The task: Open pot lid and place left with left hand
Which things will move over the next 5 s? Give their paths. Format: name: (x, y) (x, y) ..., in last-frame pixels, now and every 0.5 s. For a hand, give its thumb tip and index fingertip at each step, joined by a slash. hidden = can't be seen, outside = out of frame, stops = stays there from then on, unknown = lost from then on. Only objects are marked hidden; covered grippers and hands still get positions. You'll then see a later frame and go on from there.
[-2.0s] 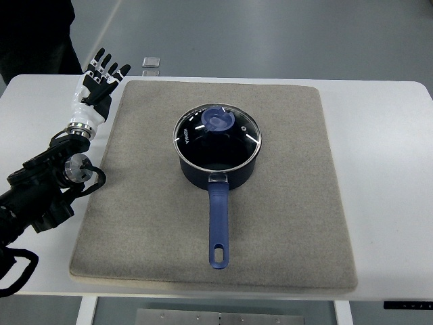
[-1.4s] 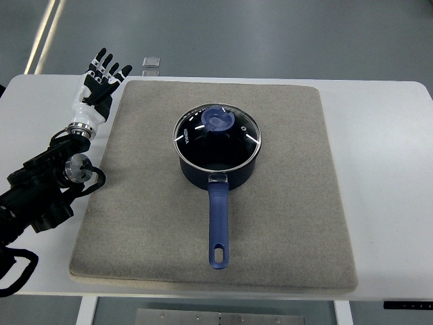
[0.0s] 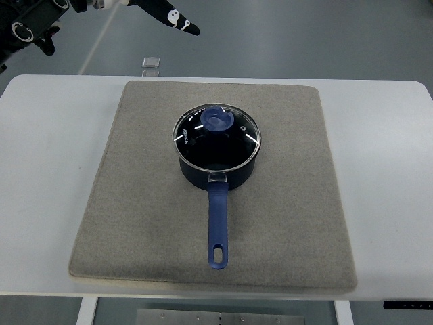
black and white robot hand: (198, 32)/(220, 0) (208, 92)/(259, 48) (202, 111)/(259, 83) (193, 117)/(253, 102) (186, 123)/(248, 113) (182, 127)/(244, 117) (179, 129)/(240, 118) (186, 129)/(245, 120) (192, 130)/(250, 120) (197, 131)/(244, 128) (201, 128)/(241, 125)

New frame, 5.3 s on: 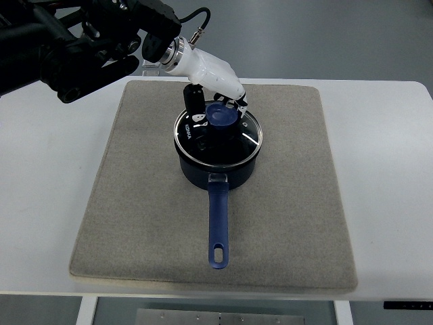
glass pot lid with blue knob: (219, 133) (217, 126) (212, 109) (190, 78) (144, 77) (122, 92) (132, 118) (140, 132) (143, 134) (145, 136) (145, 137)
black and white robot hand: (204, 126)/(240, 121) (202, 119)/(239, 112) (201, 105)/(231, 97) (182, 74)/(207, 63) (135, 74)/(157, 60) (114, 90)/(134, 76) (126, 115)/(145, 103) (135, 129)/(154, 117) (137, 132)/(156, 120) (139, 134)/(159, 122) (140, 137)/(164, 121)

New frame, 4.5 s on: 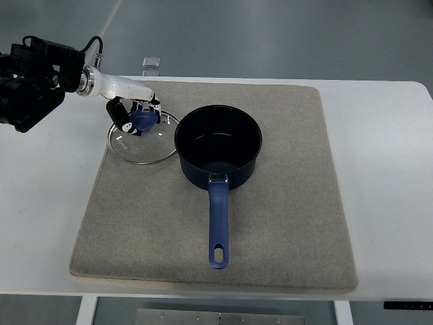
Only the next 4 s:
black and white robot hand: (139, 134)/(159, 123) (140, 136)/(164, 121) (140, 138)/(170, 116) (148, 118)/(181, 80) (181, 52)/(182, 1) (172, 48)/(159, 1) (149, 25)/(124, 0) (133, 20)/(98, 0) (121, 26)/(85, 1)

